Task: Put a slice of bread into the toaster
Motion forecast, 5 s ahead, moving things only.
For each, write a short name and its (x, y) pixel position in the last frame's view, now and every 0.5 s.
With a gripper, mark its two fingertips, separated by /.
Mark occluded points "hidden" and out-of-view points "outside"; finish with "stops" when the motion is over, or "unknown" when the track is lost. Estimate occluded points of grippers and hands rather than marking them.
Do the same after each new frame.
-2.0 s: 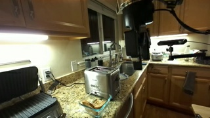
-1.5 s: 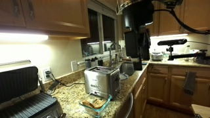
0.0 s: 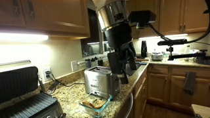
gripper: (133, 70)/(125, 82) (123, 74)/(114, 86) (114, 78)/(103, 90) (109, 80)/(98, 92) (105, 84)/(93, 95) (100, 86)/(88, 97) (97, 88)/(86, 99) (96, 88)/(85, 99) stops

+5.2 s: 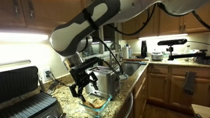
gripper: (97, 90)/(85, 101) (96, 92)/(85, 103) (95, 94)/(84, 105) (94, 94)/(83, 104) (94, 95)/(83, 105) (94, 94)/(83, 105) (93, 98)/(87, 104) (91, 100)/(89, 102) (90, 100)/(89, 101) (88, 96)/(86, 98) (87, 95)/(85, 96)

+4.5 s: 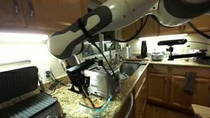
slice of bread: (89, 102) (89, 101) (88, 100) (89, 96) (89, 91) (89, 86) (90, 82) (91, 79) (92, 74) (95, 68) (99, 67)
gripper: (88, 96)/(86, 98) (87, 95)/(85, 96) (87, 92)/(85, 94) (88, 90)/(86, 91) (88, 83)/(87, 84) (88, 79)/(86, 79) (89, 76)/(87, 77) (90, 73)/(88, 74) (92, 67)/(91, 68) (95, 62)/(93, 62) (100, 61)/(98, 62)

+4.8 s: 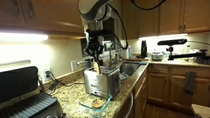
slice of bread: (97, 67) (102, 66) (106, 65) (107, 64) (106, 64) (104, 65) (102, 66) (101, 68) hidden hidden hidden
gripper: (98, 61)/(96, 62) (102, 61)/(101, 61) (108, 59)/(106, 59) (108, 58)/(107, 59) (105, 59)/(104, 59) (104, 59)/(102, 60) (102, 61)/(101, 62) (101, 62)/(100, 63) (102, 60)/(97, 63) (100, 58)/(92, 63) (100, 58)/(91, 64)

